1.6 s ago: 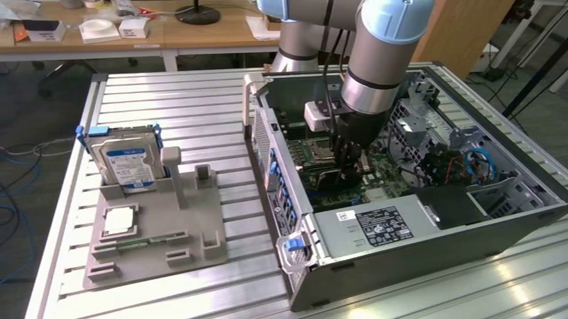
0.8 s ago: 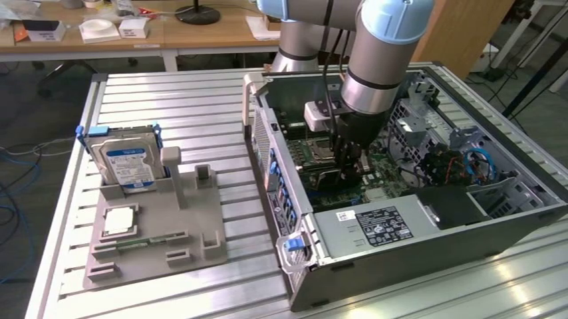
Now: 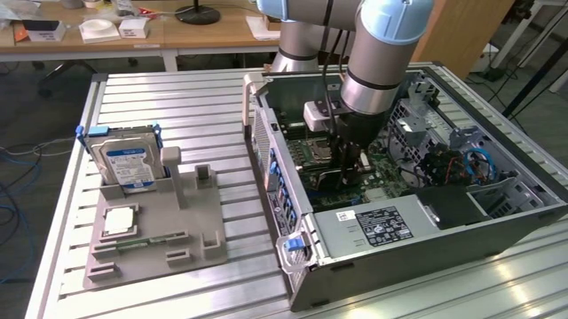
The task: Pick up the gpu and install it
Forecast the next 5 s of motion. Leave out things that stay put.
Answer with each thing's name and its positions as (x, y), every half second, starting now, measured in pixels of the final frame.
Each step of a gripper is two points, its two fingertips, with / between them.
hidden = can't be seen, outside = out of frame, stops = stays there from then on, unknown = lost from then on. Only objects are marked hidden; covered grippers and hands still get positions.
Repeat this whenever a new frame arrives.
gripper: (334, 171)/(341, 186) (334, 169)/(342, 186) (336, 163)/(345, 180) (337, 160)/(346, 176) (337, 160)/(346, 176) (339, 164)/(343, 173) (341, 168)/(342, 169) stops

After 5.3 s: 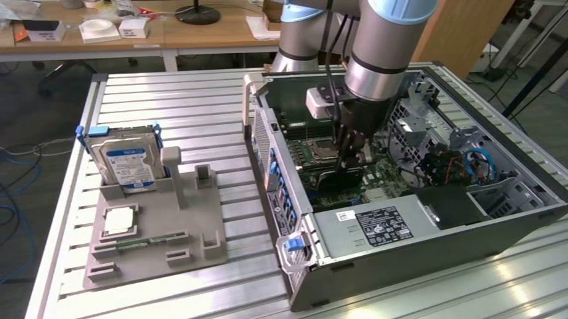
gripper: (340, 171)/(340, 171) (340, 172)/(340, 172) (339, 170)/(339, 170) (340, 168)/(340, 168) (338, 167)/(339, 167) (336, 167)/(336, 167) (334, 166)/(334, 166) (331, 166)/(331, 166) (329, 166)/(329, 167) (326, 167)/(326, 167) (323, 167)/(324, 167)

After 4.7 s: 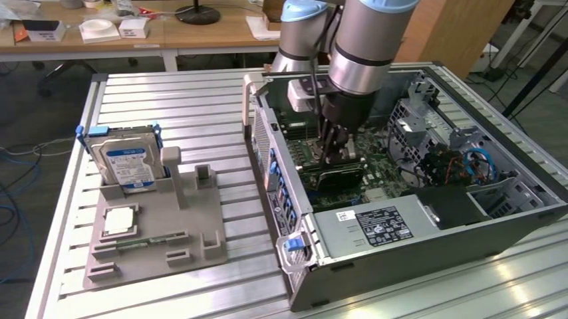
gripper: (325, 167)/(325, 167) (322, 167)/(323, 167) (320, 167)/(320, 167) (319, 166)/(319, 166) (317, 166)/(317, 166) (315, 165)/(315, 165) (314, 164)/(314, 165) (311, 164)/(311, 164) (307, 165)/(307, 165) (304, 165)/(304, 165) (301, 165)/(301, 165)

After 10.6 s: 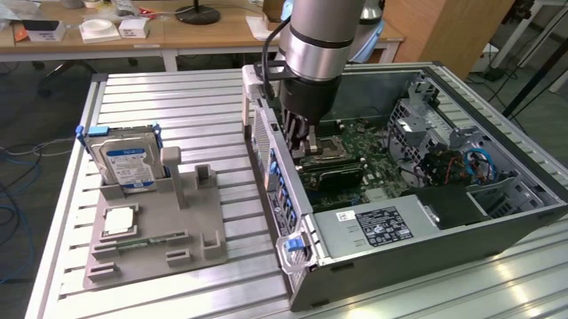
gripper: (292, 164)/(292, 164) (292, 161)/(292, 162) (293, 157)/(293, 158) (296, 157)/(296, 157) (301, 156)/(301, 156) (308, 155)/(308, 155) (312, 155)/(312, 155) stops

